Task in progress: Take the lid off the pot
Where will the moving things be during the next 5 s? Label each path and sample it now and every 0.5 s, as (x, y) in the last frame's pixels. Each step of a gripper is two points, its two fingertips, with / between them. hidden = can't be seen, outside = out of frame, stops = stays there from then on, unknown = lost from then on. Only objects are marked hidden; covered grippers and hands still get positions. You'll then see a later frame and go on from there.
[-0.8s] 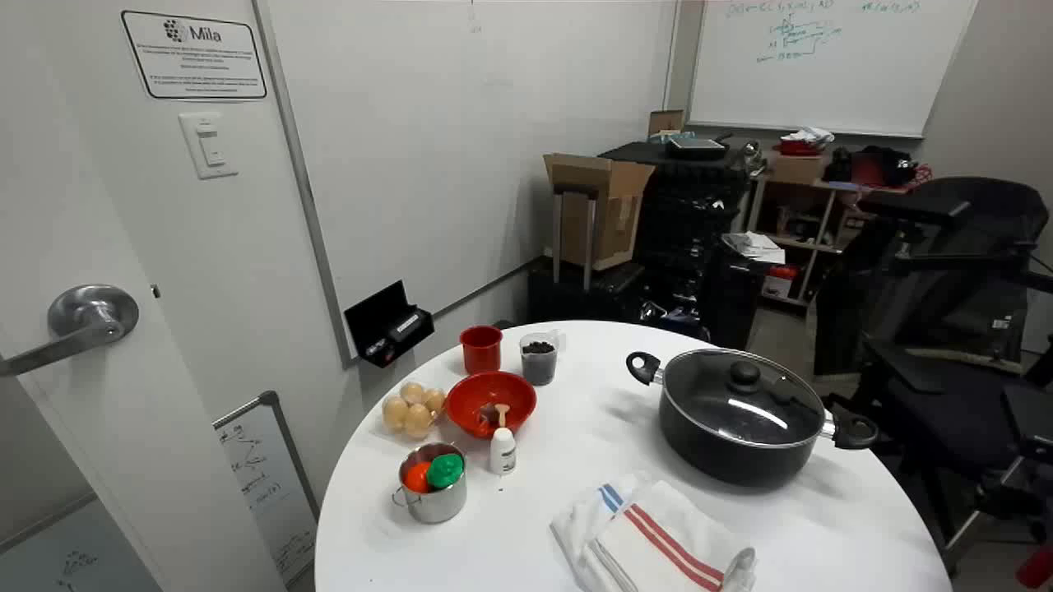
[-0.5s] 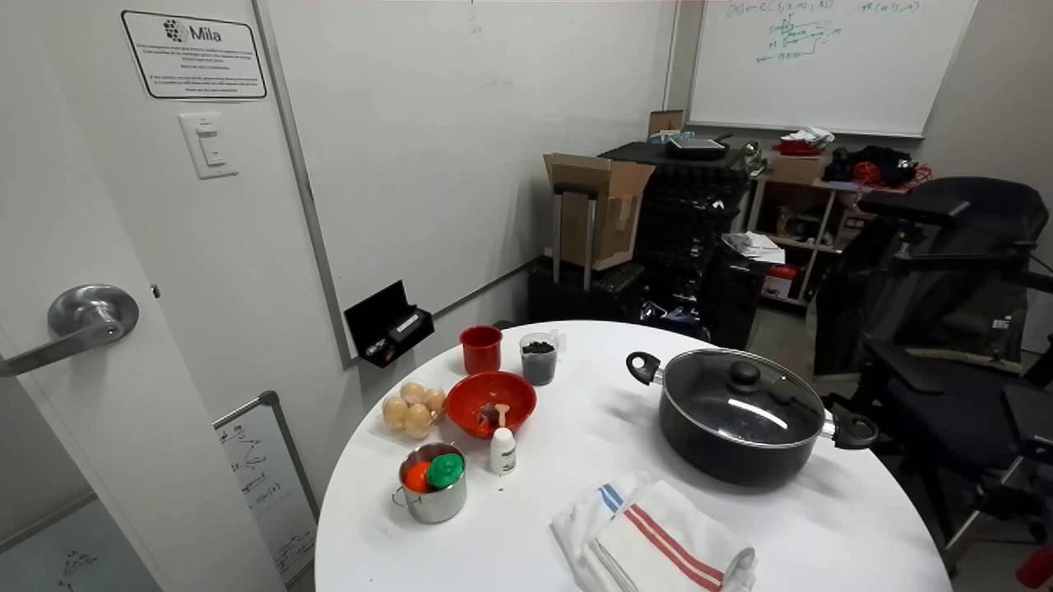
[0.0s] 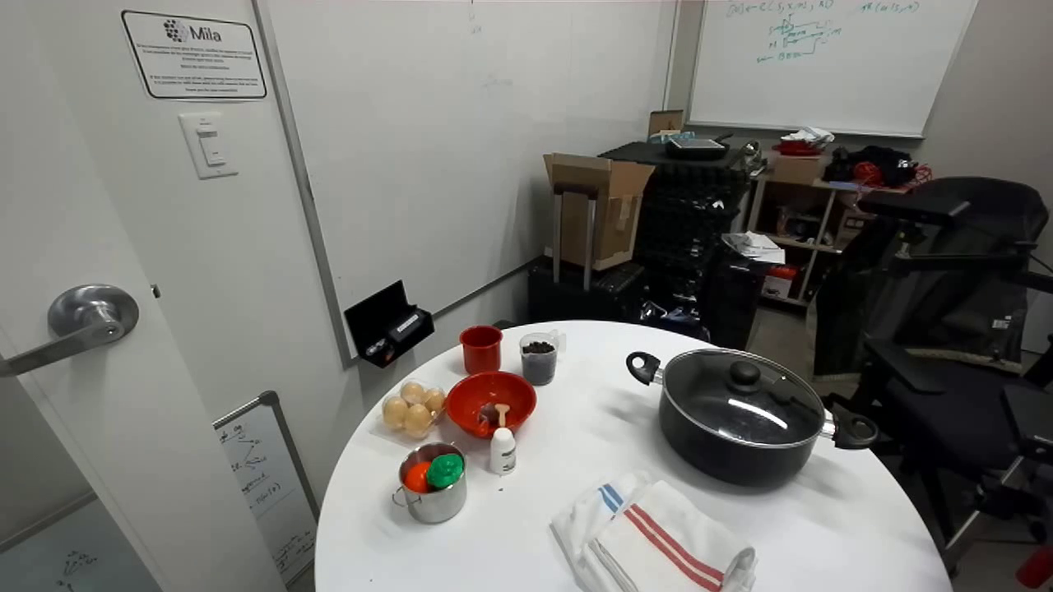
gripper: outside outside outside (955, 270)/(961, 309) (863, 312)/(848, 345) (812, 336)/(786, 364) (780, 360)/(749, 381) (775, 365)/(741, 383) (764, 366)/(730, 384) (756, 374)/(732, 386) (753, 375)/(735, 384)

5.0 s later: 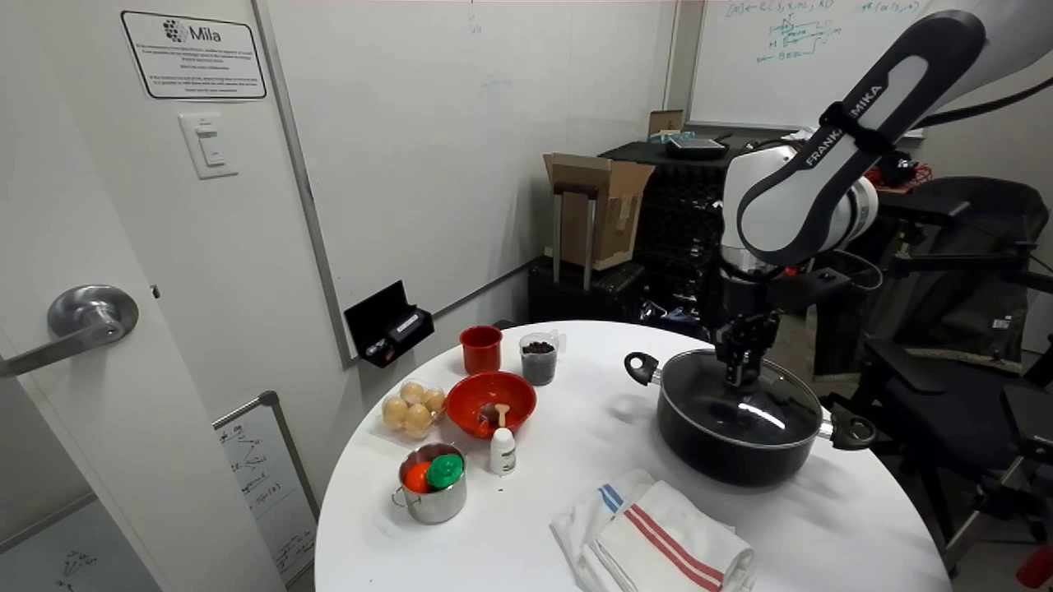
glass pot lid: (740, 395) (739, 387) (724, 384) (699, 399) (673, 422) (646, 459) (617, 507) (614, 517) (615, 526) stops
gripper: (753, 375)/(735, 384) (752, 366)/(734, 375) (740, 358)/(725, 371) (707, 361)/(699, 382) (677, 378)/(674, 405) (647, 410)/(648, 442) (618, 460)/(620, 491) (612, 481)/(615, 511) stops

